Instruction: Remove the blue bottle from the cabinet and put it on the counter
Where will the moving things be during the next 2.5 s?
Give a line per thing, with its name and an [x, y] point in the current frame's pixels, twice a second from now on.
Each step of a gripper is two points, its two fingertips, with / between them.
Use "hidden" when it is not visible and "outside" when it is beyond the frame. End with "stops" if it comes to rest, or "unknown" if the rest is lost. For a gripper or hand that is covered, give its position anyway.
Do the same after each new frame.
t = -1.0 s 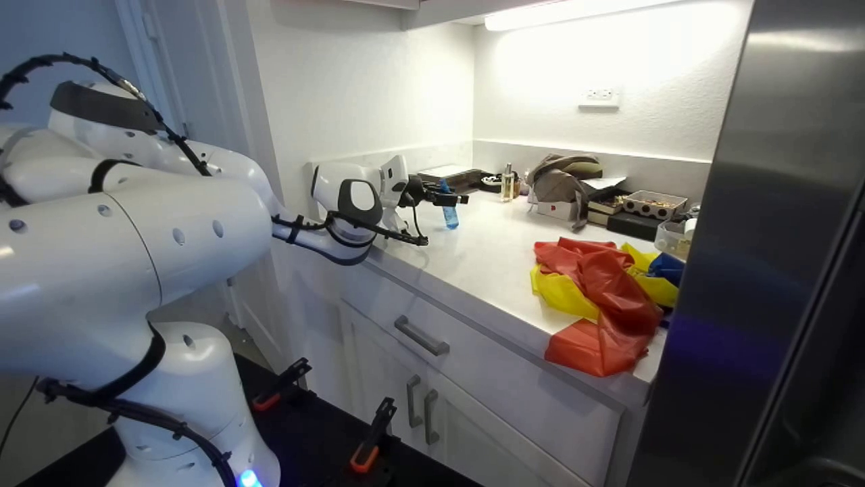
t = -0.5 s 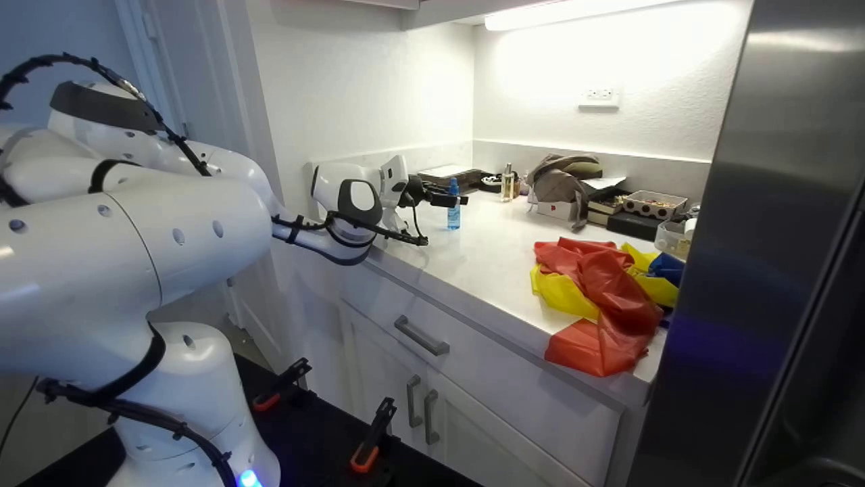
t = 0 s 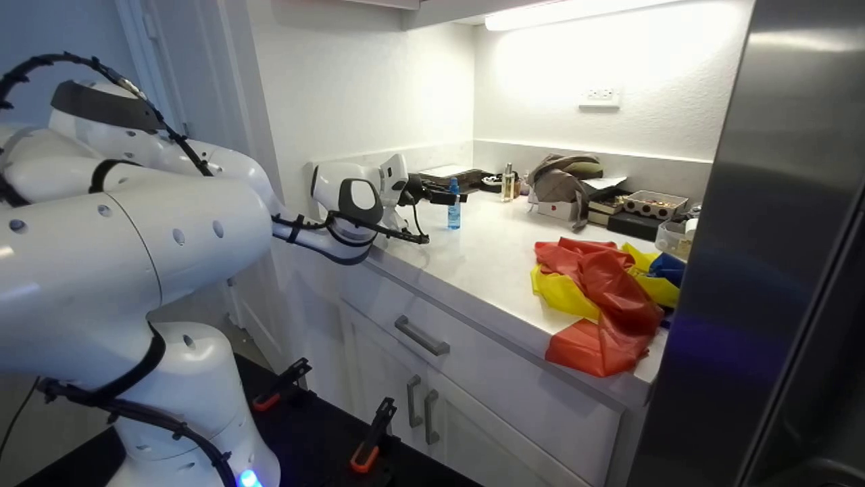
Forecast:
gripper: [464, 197]/[447, 189] [448, 157]/[428, 153] [448, 158]/[429, 154] [447, 155]/[427, 151] [453, 142]/[433, 139] [448, 138]/[427, 135]

